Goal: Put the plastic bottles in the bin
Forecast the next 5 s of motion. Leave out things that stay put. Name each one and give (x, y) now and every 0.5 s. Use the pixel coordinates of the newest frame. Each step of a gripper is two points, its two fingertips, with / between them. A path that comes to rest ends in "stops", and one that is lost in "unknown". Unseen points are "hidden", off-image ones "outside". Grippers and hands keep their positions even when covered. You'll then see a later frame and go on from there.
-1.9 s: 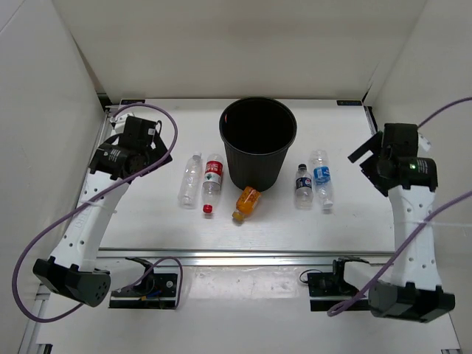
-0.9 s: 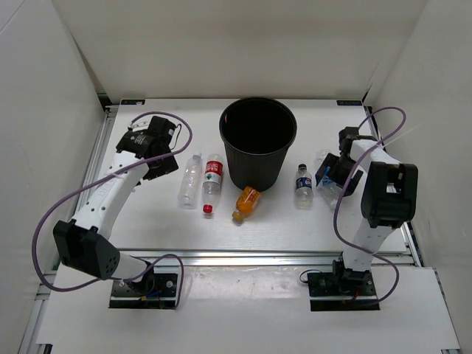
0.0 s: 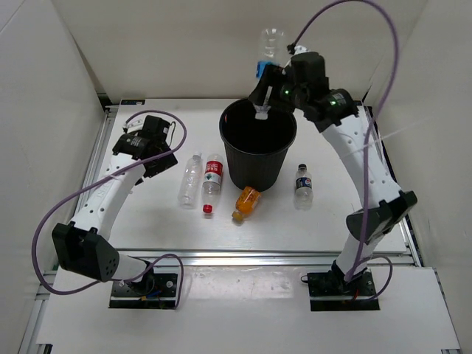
blue-label water bottle: (267, 71) hidden (251, 150) stops
clear unlabelled bottle: (190, 181) (190, 181) (189, 179) (192, 156) (222, 68) (262, 136) (262, 142) stops
small black-capped bottle: (303, 187) (303, 187) (303, 187) (303, 187) (303, 187) (303, 187) (306, 184) (306, 164) (265, 124) (254, 124) (248, 130)
orange juice bottle: (246, 204) (244, 202) (236, 199) (229, 198) (228, 198) (231, 198) (236, 200) (240, 200) (236, 199) stops
robot's left gripper: (142, 179)/(166, 167) (156, 176)/(178, 164) (177, 184)/(198, 178) (180, 158)/(194, 152) (224, 77)/(243, 73) (223, 98)/(247, 94) (168, 130)/(194, 122) (155, 172)/(178, 161) (179, 175)/(201, 167) (197, 173)/(218, 168) (204, 176)/(218, 173)
robot's right gripper: (250, 96)/(271, 101) (269, 104)/(295, 110) (285, 111)/(313, 115) (292, 120)/(321, 123) (293, 125)/(322, 129) (310, 149)/(335, 161) (295, 179)/(316, 189) (307, 150)/(321, 158) (256, 81)/(282, 86) (280, 108)/(307, 114) (281, 123)/(308, 128)

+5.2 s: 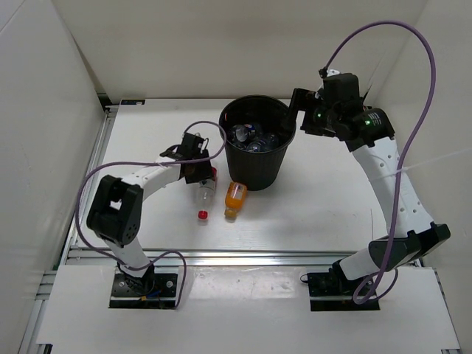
clear unlabelled bottle: (263, 144) (263, 144) (263, 144) (263, 144) (263, 144) (263, 144) (263, 143) (263, 139) (265, 132) stops
red-label bottle: (206, 189) (204, 119) (235, 82) (256, 119) (248, 129) (243, 131) (242, 130) (242, 126) (243, 120) stops
orange juice bottle: (235, 199) (237, 200) (235, 199) (233, 198) (234, 199) (236, 200) (234, 200) (232, 201) (235, 205) (242, 193) (254, 130)
black bin: (257, 142) (257, 142) (257, 142) (257, 142) (257, 142) (257, 142) (257, 142) (255, 137) (256, 131) stops
robot's left gripper: (200, 180)/(213, 177) (181, 98)/(195, 94) (231, 77)/(246, 74) (218, 81)/(247, 78) (128, 164)/(153, 149) (117, 209)/(137, 190) (126, 219)/(145, 200) (129, 216)/(149, 198) (130, 214)/(150, 197) (129, 216)/(148, 198) (129, 219)/(148, 201)
robot's right gripper: (283, 122)/(310, 127) (284, 125)/(311, 130) (286, 124)/(314, 129) (294, 131)/(320, 139) (278, 161)/(297, 174) (252, 213)/(276, 217) (230, 200)/(253, 202) (220, 189)/(243, 196) (228, 202)/(245, 207) (232, 200)/(249, 210) (248, 90)/(264, 103)

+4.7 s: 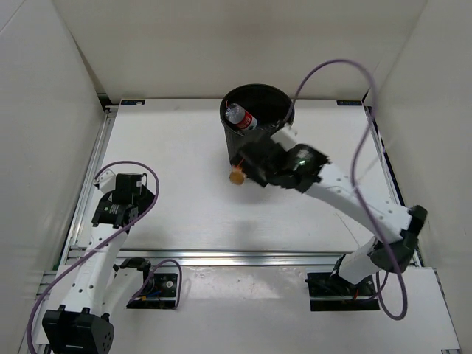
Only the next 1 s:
orange juice bottle: (244, 164) (262, 104) (258, 106)
robot's left gripper: (128, 217)/(147, 199) (131, 220)/(149, 201) (128, 199)/(145, 179)
robot's right gripper: (233, 159)/(250, 172) (253, 88)/(275, 104) (296, 70)/(322, 86)

